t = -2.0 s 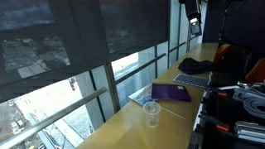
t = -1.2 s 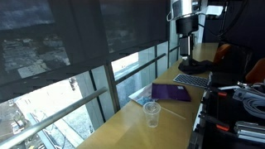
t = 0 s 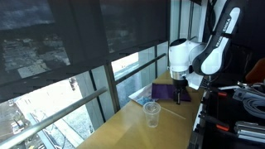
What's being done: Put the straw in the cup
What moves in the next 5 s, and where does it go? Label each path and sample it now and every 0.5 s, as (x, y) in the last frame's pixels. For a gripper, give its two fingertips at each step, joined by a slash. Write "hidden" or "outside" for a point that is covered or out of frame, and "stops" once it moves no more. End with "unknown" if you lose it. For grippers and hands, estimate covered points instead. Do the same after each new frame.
clear plastic straw: (173, 113) (173, 113) (173, 113) (173, 113) (173, 113) (174, 113) (175, 112) (182, 108) (188, 89) (179, 67) (172, 70)
gripper: (183, 93)/(179, 103) (177, 98)/(173, 108) (175, 100)/(171, 109) (174, 104)/(170, 112) (172, 107)/(168, 113) (169, 112)/(169, 113) (170, 114)/(170, 114) (176, 109)/(176, 109) (192, 93)/(192, 93) (177, 68)/(177, 68) (174, 75)/(174, 75)

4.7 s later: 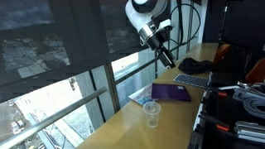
clear plastic straw: (172, 64) (171, 75) (167, 84) (163, 93) (161, 95) (160, 96) (161, 97) (161, 100) (156, 109) (156, 113) (156, 113)
gripper: (175, 68)/(175, 68) (172, 81)/(172, 81) (168, 90)/(168, 90) (165, 99)/(165, 99) (163, 103)/(163, 103) (162, 102)/(162, 102) (164, 103)/(164, 103) (163, 105)/(163, 105) (161, 101)/(154, 102) (159, 87)/(144, 88) (160, 65)/(148, 69)

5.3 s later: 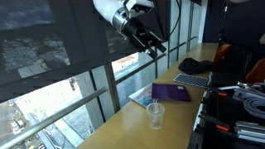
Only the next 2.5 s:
gripper: (165, 52)/(157, 57) (171, 49)/(165, 56) (176, 58)/(167, 62) (202, 61)/(198, 72) (219, 55)/(217, 71) (210, 48)/(210, 63)

